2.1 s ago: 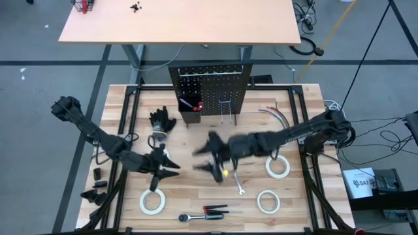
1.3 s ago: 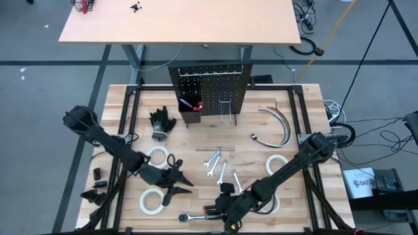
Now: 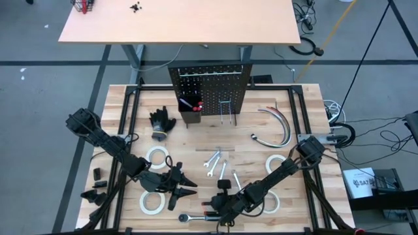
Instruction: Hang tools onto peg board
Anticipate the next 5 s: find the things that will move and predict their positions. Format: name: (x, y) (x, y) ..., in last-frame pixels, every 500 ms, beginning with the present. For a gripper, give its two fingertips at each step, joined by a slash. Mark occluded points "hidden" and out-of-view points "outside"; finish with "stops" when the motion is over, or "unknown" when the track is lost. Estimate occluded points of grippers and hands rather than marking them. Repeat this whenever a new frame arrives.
black screwdriver with red cap: (218, 203) (216, 196) (215, 195) (212, 191) (211, 187) (210, 185) (209, 184) (210, 184) (211, 185) (212, 184) (211, 181)
robot's left gripper: (198, 187)/(197, 193) (197, 187)/(196, 193) (191, 186)/(188, 193) (194, 187)/(191, 194) (201, 179)/(198, 189) (198, 177)/(196, 188) (199, 178)/(198, 185) (201, 178)/(201, 181) (204, 180)/(204, 182) (205, 178)/(205, 181) (206, 176)/(206, 179)
robot's right gripper: (212, 201)/(212, 199) (209, 196)/(209, 195) (208, 194)/(207, 192) (203, 189)/(203, 187) (203, 188)/(203, 186) (200, 181)/(201, 179) (200, 180)/(200, 178) (200, 183)/(200, 174) (201, 185)/(202, 175) (202, 184)/(202, 177) (202, 180)/(202, 178)

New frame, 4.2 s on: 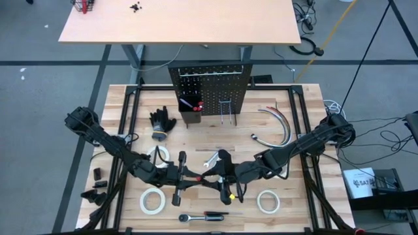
black screwdriver with red cap: (212, 185) (212, 183) (210, 179) (204, 159) (196, 124) (195, 106) (194, 102) (196, 104) stops
robot's left gripper: (205, 179)/(204, 182) (206, 177)/(205, 179) (206, 173)/(206, 178) (187, 152)/(187, 160) (175, 150)/(175, 159) (175, 143)/(177, 151) (180, 140)/(183, 148) (184, 143)/(187, 151) (184, 149)/(186, 157) (184, 153)/(186, 161) (186, 161)/(186, 170)
robot's right gripper: (202, 184)/(202, 175) (202, 183)/(202, 177) (202, 180)/(202, 178) (194, 158)/(194, 156) (193, 117)/(195, 115) (192, 94)/(193, 93) (189, 93)/(191, 91) (187, 97)/(188, 94) (185, 100)/(191, 91) (185, 135)/(189, 124) (199, 203)/(197, 191)

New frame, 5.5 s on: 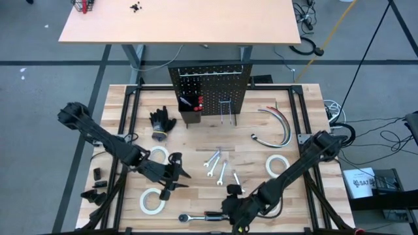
black screwdriver with red cap: (221, 213) (220, 211) (220, 208) (217, 197) (211, 182) (202, 172) (194, 163) stops
robot's left gripper: (191, 178)/(189, 186) (199, 176)/(197, 184) (199, 175)/(197, 183) (198, 171)/(195, 180) (182, 158)/(178, 167) (178, 160)/(174, 168) (184, 160)/(181, 168) (186, 154)/(184, 163) (184, 152)/(181, 161) (182, 151)/(179, 160) (183, 149)/(180, 157)
robot's right gripper: (223, 219)/(222, 209) (226, 216)/(225, 208) (226, 206)/(226, 204) (223, 194)/(223, 194) (214, 181)/(214, 181) (203, 170)/(203, 170) (195, 165)/(196, 164) stops

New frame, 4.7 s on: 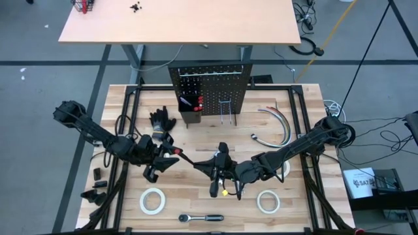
black screwdriver with red cap: (191, 162) (191, 162) (191, 162) (192, 166) (193, 171) (194, 172) (195, 172) (194, 160) (193, 124) (193, 106) (194, 103)
robot's left gripper: (182, 151)/(179, 160) (183, 149)/(180, 157) (183, 153)/(182, 154) (186, 156)/(185, 158) (189, 162)/(189, 163) (190, 162)/(190, 164) (191, 162)/(190, 164) (188, 155)/(187, 161) (180, 153)/(181, 158) (181, 151)/(182, 156) (181, 148)/(182, 153)
robot's right gripper: (194, 164)/(195, 164) (195, 164)/(195, 164) (195, 164)/(195, 164) (194, 166)/(196, 162) (190, 172)/(193, 161) (187, 171)/(190, 160) (187, 166)/(188, 165) (188, 157)/(188, 156) (188, 116)/(189, 115) (191, 96)/(192, 95) (190, 95)/(192, 93)

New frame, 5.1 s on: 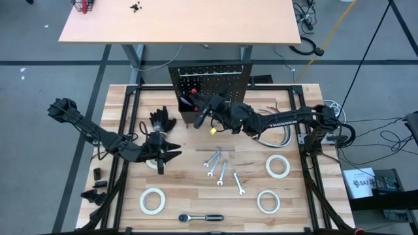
ratchet wrench with dark handle: (201, 217) (201, 217) (201, 217) (201, 217) (201, 217) (201, 217) (201, 217) (202, 216) (204, 204) (208, 184) (214, 177)
robot's left gripper: (181, 147)/(182, 152) (181, 146)/(182, 152) (181, 147)/(182, 152) (182, 166)/(181, 172) (185, 174)/(183, 180) (183, 179)/(181, 185) (181, 183)/(178, 189) (180, 183)/(177, 189) (181, 183)/(178, 189) (183, 175)/(179, 181) (178, 170)/(172, 176)
robot's right gripper: (190, 95)/(192, 93) (188, 99)/(193, 93) (184, 118)/(189, 110) (195, 185)/(194, 175) (198, 208)/(197, 199) (187, 218)/(187, 208) (189, 220)/(190, 211) (197, 222)/(198, 213) (204, 211)/(204, 210) (207, 186)/(208, 184) (213, 172)/(214, 171)

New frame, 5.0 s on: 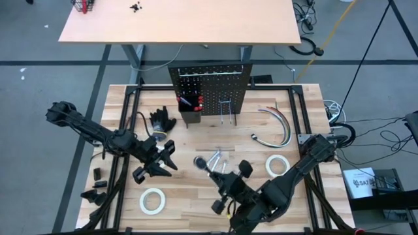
ratchet wrench with dark handle: (214, 177) (231, 180) (231, 162) (218, 156) (207, 159) (206, 159) (206, 159) (206, 160) (207, 161) (207, 163) (207, 166)
robot's left gripper: (177, 170)/(172, 176) (177, 168)/(171, 174) (181, 164)/(176, 170) (188, 151)/(186, 157) (195, 154)/(194, 160) (198, 152)/(196, 160) (206, 149)/(206, 160) (207, 148)/(206, 158) (207, 156)/(207, 159) (207, 157)/(207, 160) (207, 161)/(206, 164)
robot's right gripper: (212, 174)/(213, 173) (232, 182)/(233, 180) (230, 162)/(230, 161) (215, 158)/(215, 157) (203, 156)/(203, 154) (203, 158)/(203, 157) (203, 158)/(203, 157) (203, 159)/(203, 158) (203, 160)/(203, 158) (204, 165)/(203, 161) (205, 173)/(204, 168)

